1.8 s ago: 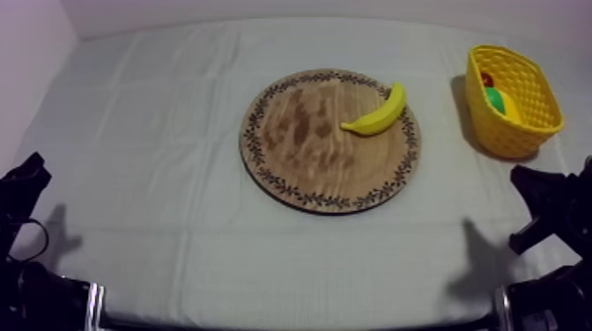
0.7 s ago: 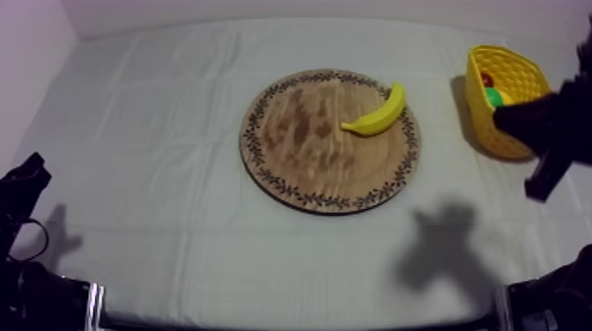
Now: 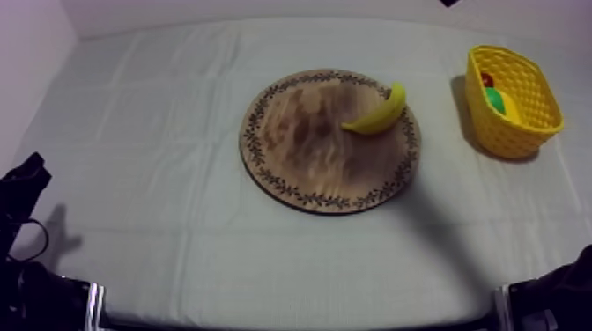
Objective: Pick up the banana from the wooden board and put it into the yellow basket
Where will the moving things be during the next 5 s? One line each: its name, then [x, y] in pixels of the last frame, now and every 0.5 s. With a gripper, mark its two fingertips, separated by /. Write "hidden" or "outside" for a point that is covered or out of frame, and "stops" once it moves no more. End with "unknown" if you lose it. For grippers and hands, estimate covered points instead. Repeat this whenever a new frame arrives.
robot's right gripper: outside outside [427, 0]/outside [443, 29]/outside [428, 56]/outside [414, 106]/[400, 52] [404, 138]/[392, 90] [386, 136]/[376, 90] [383, 136]/[372, 92] [385, 131]/[378, 101] [382, 126]/[377, 106]

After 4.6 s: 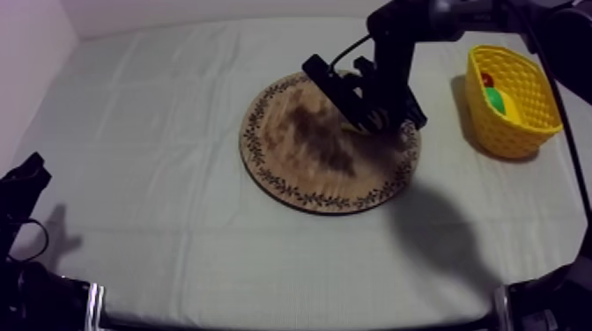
yellow banana: [379, 115] [377, 105] [376, 81] [377, 59] [395, 43] [426, 30] [465, 26] [504, 34] [518, 54] [531, 74] [530, 92]
robot's right gripper: [384, 129]/[377, 102] [381, 124]/[377, 104] [384, 97]/[379, 76] [388, 67]/[383, 43] [391, 57]/[393, 34] [414, 42]/[423, 24] [447, 29]/[461, 16] [493, 30]/[509, 23] [523, 43]/[540, 40] [523, 58]/[541, 56] [507, 83]/[524, 81]

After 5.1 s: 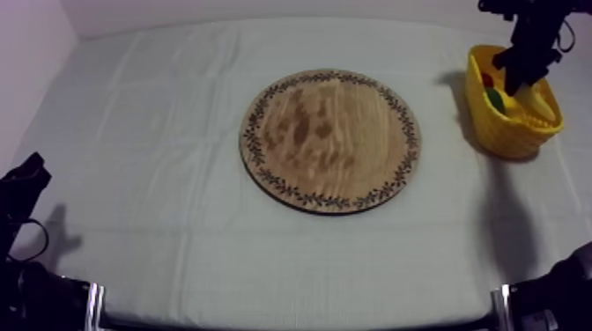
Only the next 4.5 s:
yellow banana: [528, 96] [515, 106] stops
robot's right gripper: [504, 86]/[521, 84] [487, 96]/[526, 91] [496, 75]/[539, 72] [523, 64]/[567, 65] [544, 71]/[572, 71] [555, 98]/[563, 98] [556, 130]/[557, 130] [544, 161]/[545, 161] [540, 168]/[540, 168] [544, 162]/[544, 162]

